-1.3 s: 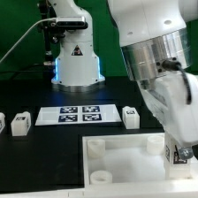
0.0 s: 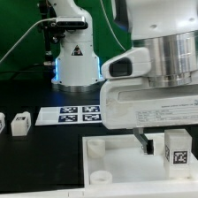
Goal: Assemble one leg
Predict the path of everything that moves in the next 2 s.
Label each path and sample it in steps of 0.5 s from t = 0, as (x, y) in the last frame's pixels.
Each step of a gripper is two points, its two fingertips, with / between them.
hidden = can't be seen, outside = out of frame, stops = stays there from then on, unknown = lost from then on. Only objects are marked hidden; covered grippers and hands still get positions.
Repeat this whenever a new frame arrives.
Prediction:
white table leg with marker tags: (178, 154) (171, 154) (159, 154) stops
white square tabletop with screw sockets: (136, 161) (131, 160) (124, 158) stops
gripper: (155, 152)/outside (160, 151)/(184, 153) (148, 150)/(169, 155) (145, 150)/(171, 156) (144, 131)/(185, 136)

